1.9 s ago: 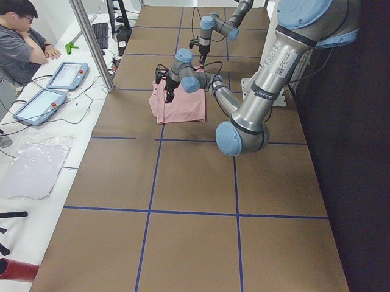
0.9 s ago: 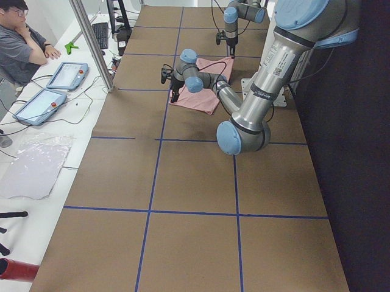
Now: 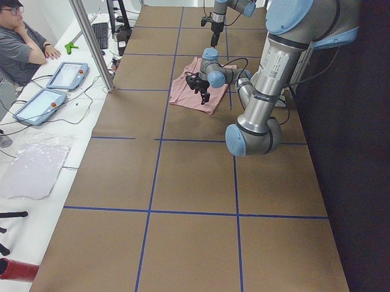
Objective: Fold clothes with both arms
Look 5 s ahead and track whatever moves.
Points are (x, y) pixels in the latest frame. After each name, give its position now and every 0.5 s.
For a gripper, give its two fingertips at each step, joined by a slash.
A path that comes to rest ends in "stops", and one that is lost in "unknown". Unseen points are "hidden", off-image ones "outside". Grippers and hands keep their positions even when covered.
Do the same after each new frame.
pink shirt: (201, 84) (201, 84) (201, 84) (201, 84) (200, 84) (197, 86) (195, 87) (190, 88) (185, 90) (180, 91) (179, 91)
robot's left gripper: (201, 104)/(195, 94) (213, 113)/(206, 104) (215, 114)/(209, 106) (214, 115)/(208, 107) (211, 112)/(210, 111) (204, 110)/(204, 110) (179, 108)/(179, 108) (155, 104)/(155, 104) (144, 98)/(144, 98) (142, 99)/(142, 97) (150, 100)/(149, 88)
robot's right gripper: (213, 52)/(215, 46) (208, 50)/(210, 44) (207, 49)/(209, 44) (207, 49)/(209, 44) (207, 49)/(209, 44) (207, 49)/(209, 44) (206, 49)/(209, 44) (206, 51)/(209, 45) (206, 51)/(209, 45) stops

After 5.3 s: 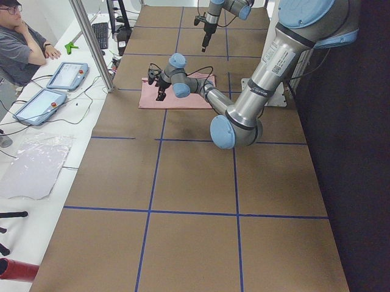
robot's left gripper: (156, 100)/(156, 87) (185, 106)/(182, 93) (211, 108)/(205, 97) (218, 110)/(211, 100) (220, 110)/(213, 101) (219, 110)/(214, 103) (218, 108)/(216, 105) (217, 106)/(217, 106) (214, 103)/(214, 102) (211, 101)/(211, 100) (210, 101)/(210, 100)
robot's right gripper: (203, 52)/(206, 46) (203, 52)/(206, 46) (203, 52)/(205, 47) (203, 52)/(205, 47) (203, 52)/(205, 47) (202, 52)/(205, 47) (202, 52)/(205, 46) (202, 52)/(205, 47) (203, 62)/(207, 56) (203, 74)/(209, 68) (202, 83)/(209, 76)

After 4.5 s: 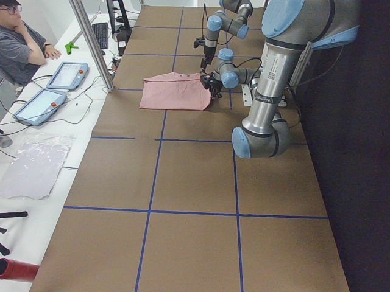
pink shirt: (178, 92) (177, 92) (177, 92) (177, 92) (177, 92) (177, 92) (178, 92) (178, 91) (187, 92) (197, 92) (200, 92)
robot's left gripper: (211, 101)/(211, 100) (210, 101)/(210, 100) (210, 101)/(210, 101) (210, 101)/(210, 101) (210, 101)/(210, 101) (210, 101)/(210, 101) (210, 101)/(210, 101) (210, 100)/(210, 100) (217, 96)/(217, 96) (236, 92)/(236, 91) (235, 91)/(234, 90)
robot's right gripper: (203, 74)/(209, 67) (202, 83)/(209, 76) (203, 83)/(210, 76) (206, 83)/(213, 76) (209, 84)/(215, 77) (210, 84)/(214, 79) (210, 82)/(212, 80) (210, 80)/(210, 80) (212, 75)/(212, 75) (224, 70)/(224, 70) (222, 71)/(223, 71)

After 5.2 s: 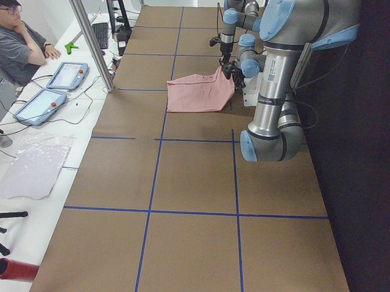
pink shirt: (200, 92) (194, 93) (188, 95) (182, 94) (177, 94) (174, 93) stops
robot's left gripper: (228, 91)/(228, 91) (215, 94)/(215, 94) (198, 95)/(197, 94) (170, 102)/(169, 101) (163, 106)/(159, 96) (162, 104)/(157, 91) (149, 108)/(148, 94) (131, 121)/(137, 108) (130, 146)/(141, 131) (149, 185)/(158, 166) (157, 202)/(164, 182)
robot's right gripper: (218, 71)/(218, 71) (206, 74)/(207, 74) (189, 77)/(190, 77) (165, 80)/(166, 80) (152, 76)/(157, 73) (146, 70)/(152, 64) (148, 48)/(150, 40) (161, 20)/(159, 13) (178, 3)/outside (184, 2)/outside (186, 3)/outside

